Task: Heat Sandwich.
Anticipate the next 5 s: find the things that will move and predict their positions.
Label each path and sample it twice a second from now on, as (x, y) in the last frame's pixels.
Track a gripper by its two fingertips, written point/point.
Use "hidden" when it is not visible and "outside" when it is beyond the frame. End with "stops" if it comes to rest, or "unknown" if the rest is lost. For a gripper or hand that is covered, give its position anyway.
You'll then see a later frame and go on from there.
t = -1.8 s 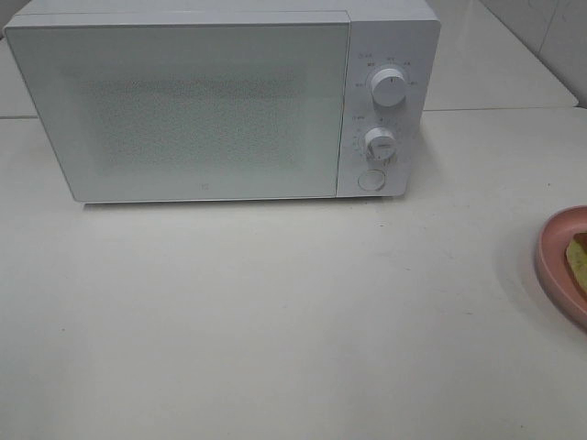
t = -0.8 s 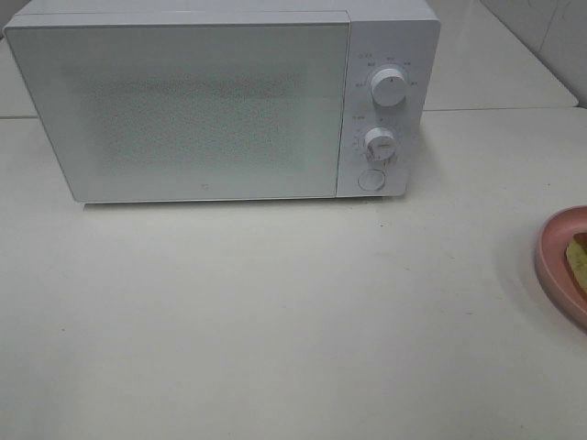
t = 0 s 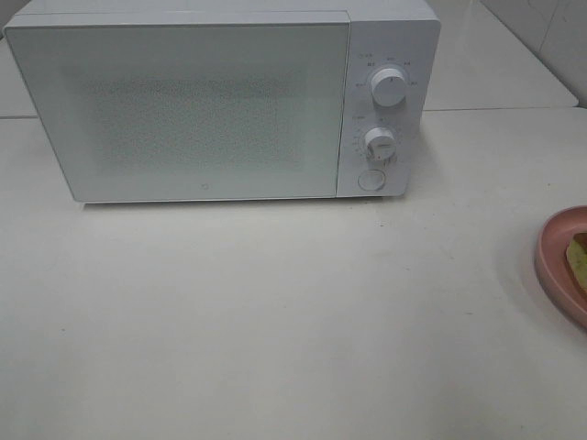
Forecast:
black robot gripper: outside outside outside (510, 82)/(521, 80) (453, 127)/(464, 127) (411, 169)/(421, 168) (398, 191)/(407, 190) (403, 186)/(410, 190) (415, 198)/(417, 207) (415, 206)/(415, 215) (405, 198)/(406, 207)

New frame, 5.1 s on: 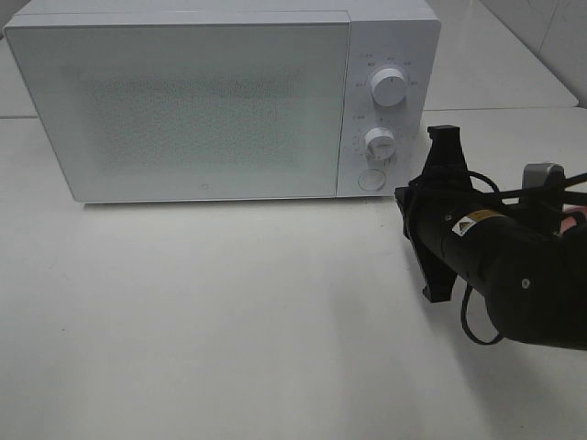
white microwave door: (190, 112) (190, 112) (190, 112) (190, 112) (190, 112) (177, 134) (137, 180) (86, 213) (75, 220) stops
black robot gripper: (403, 195)/(404, 204) (387, 186)/(388, 194) (380, 182)/(381, 190) (373, 179)/(374, 186) (368, 177)/(369, 184) (364, 176)/(365, 183) (364, 176)/(365, 183) (366, 175)/(367, 183) (368, 189)/(370, 196) (374, 215)/(377, 221) (402, 241)/(414, 243)

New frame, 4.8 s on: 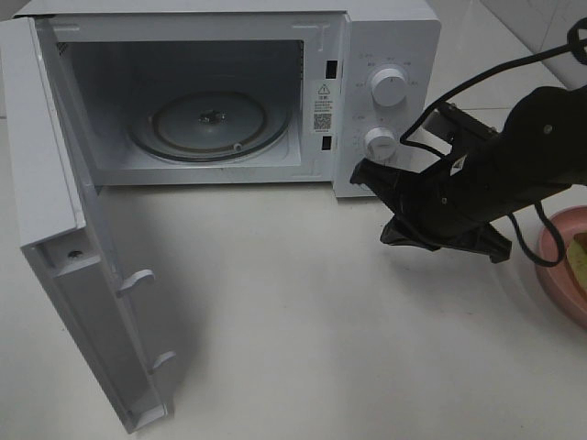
pink plate with sandwich: (585, 269) (585, 269) (585, 269) (585, 269) (585, 269) (585, 269) (585, 269) (585, 268) (585, 266) (585, 259) (585, 253)
black robot gripper: (382, 236)/(386, 242) (431, 247)/(457, 243) (479, 257)/(527, 245) (517, 270)/(582, 250) (508, 296)/(576, 272) (519, 306)/(571, 284) (537, 305)/(565, 291) (550, 306)/(570, 295) (563, 308)/(574, 298) (570, 304)/(578, 295) (562, 298)/(569, 289)

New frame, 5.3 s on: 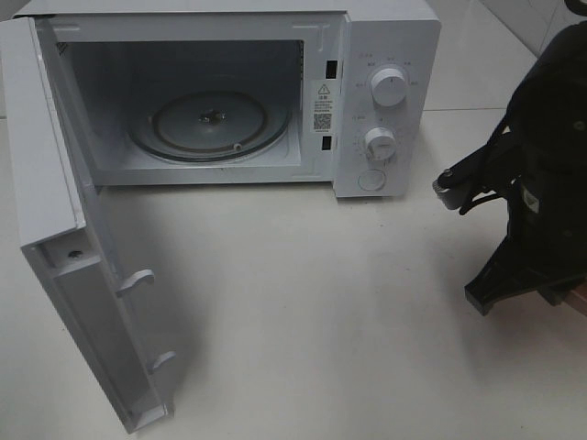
pink plate with sandwich: (585, 255) (564, 264) (516, 258) (451, 243) (391, 230) (332, 217) (312, 217) (302, 205) (264, 182) (228, 163) (210, 155)
black robot gripper: (552, 303)/(559, 293) (526, 321)/(532, 308) (490, 321)/(494, 307) (447, 309)/(448, 294) (409, 294)/(410, 279) (372, 279)/(374, 263) (366, 265)/(369, 251) (361, 244)/(364, 229) (322, 216)/(325, 203) (275, 193)/(278, 181) (249, 184)/(251, 172)

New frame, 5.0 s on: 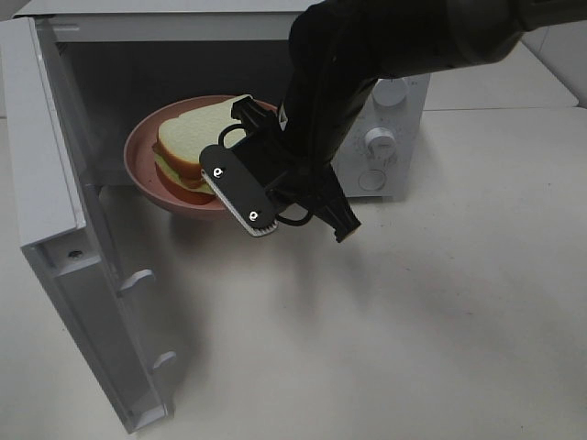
pink plate with sandwich: (210, 155) (202, 141) (206, 123) (208, 111) (210, 114) (209, 121) stops
black robot gripper: (249, 184)/(251, 172) (234, 170)/(236, 159) (227, 152)/(229, 141) (225, 141)/(226, 130) (227, 147)/(226, 122) (226, 159)/(221, 101) (240, 178)/(234, 86) (263, 202)/(262, 95) (301, 220)/(311, 107) (346, 244)/(369, 126) (400, 265)/(443, 158)

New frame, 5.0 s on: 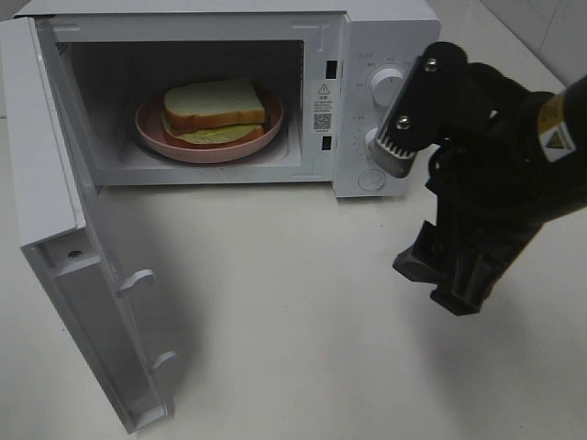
black robot gripper: (400, 265)/(443, 158) (514, 307)/(580, 227) outside outside outside outside outside outside outside outside outside

